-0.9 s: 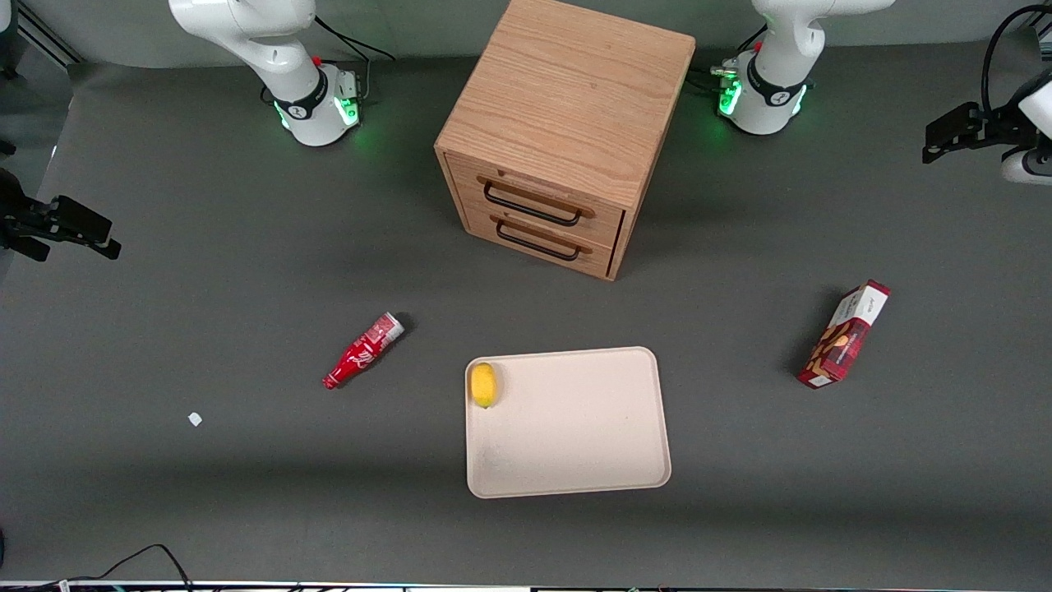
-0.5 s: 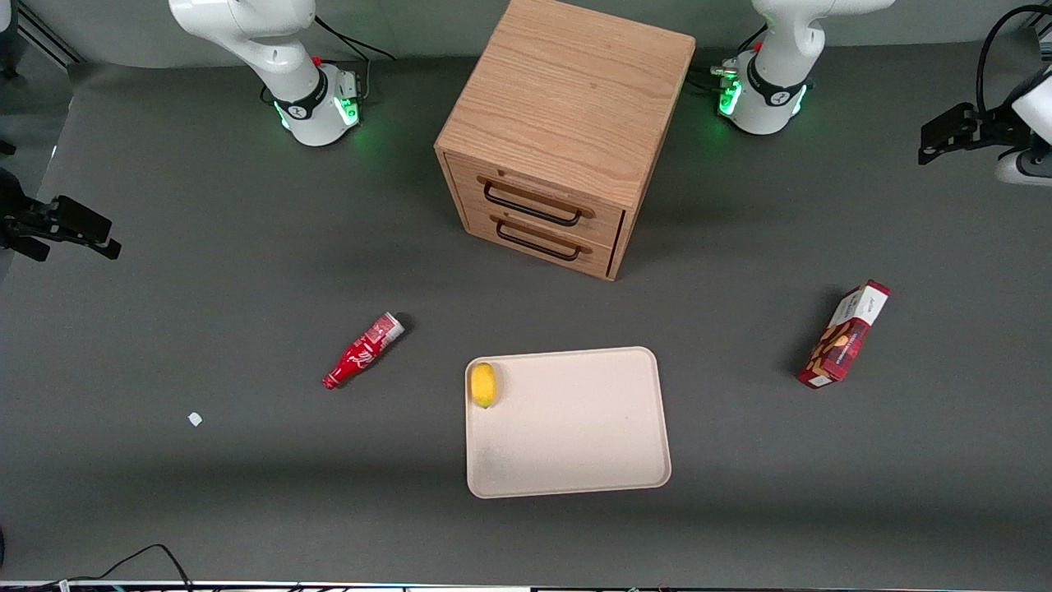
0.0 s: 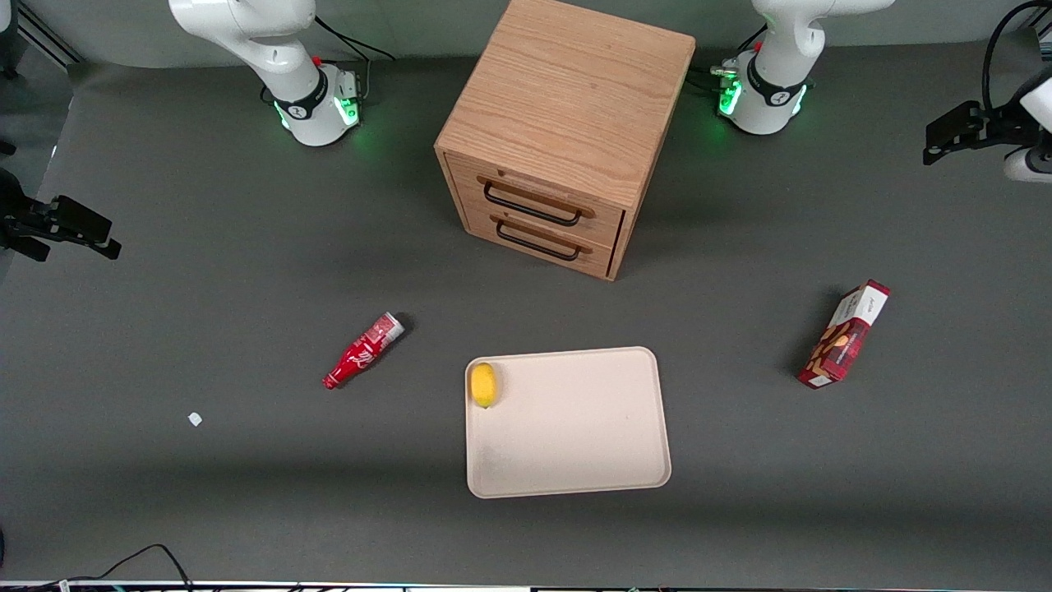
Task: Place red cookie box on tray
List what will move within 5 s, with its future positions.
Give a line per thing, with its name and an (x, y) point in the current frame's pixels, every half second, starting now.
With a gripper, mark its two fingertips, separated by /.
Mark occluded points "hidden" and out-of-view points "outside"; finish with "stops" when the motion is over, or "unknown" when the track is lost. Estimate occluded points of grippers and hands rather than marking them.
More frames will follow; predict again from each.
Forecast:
red cookie box: (845, 334) (845, 334) (845, 334) (844, 334) (843, 334) (845, 332) (894, 314) (904, 290) (821, 256) (714, 344) (664, 390)
gripper: (925, 160)/(1001, 165) (974, 203)/(1048, 225) (907, 286)/(955, 317) (858, 307)/(901, 334) (825, 320)/(863, 344) (834, 333)/(844, 339) (854, 333)/(862, 338) (940, 280)/(952, 285) (822, 257)/(835, 257) (703, 351)/(714, 350) (654, 394)/(664, 393)

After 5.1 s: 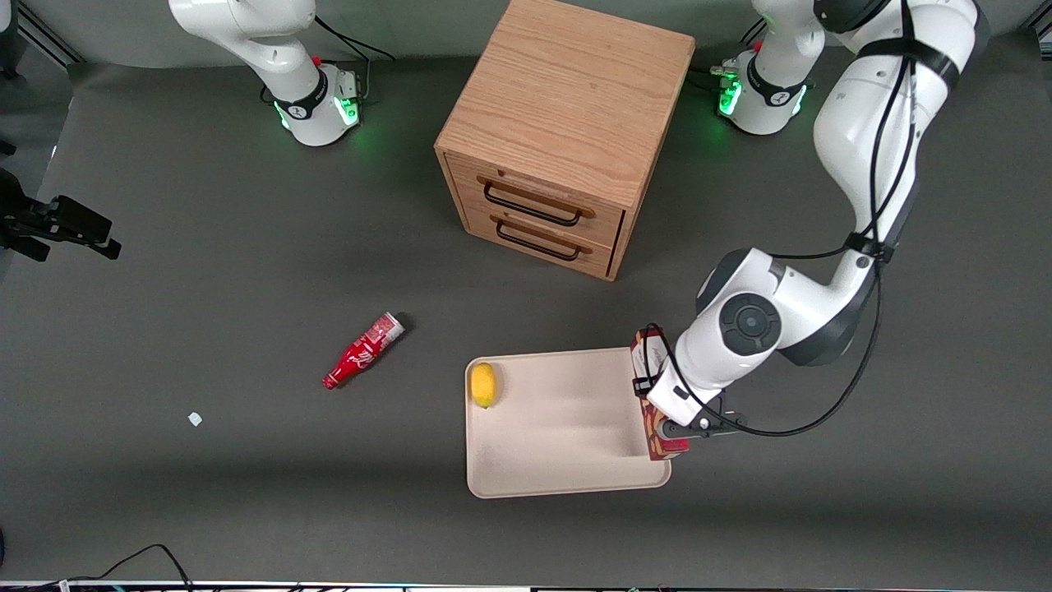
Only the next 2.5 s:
gripper: (653, 397)/(663, 396) (649, 407)/(659, 406) (642, 410)/(670, 407) (638, 391)/(687, 382) (776, 300)/(842, 295) (909, 222)/(979, 225)

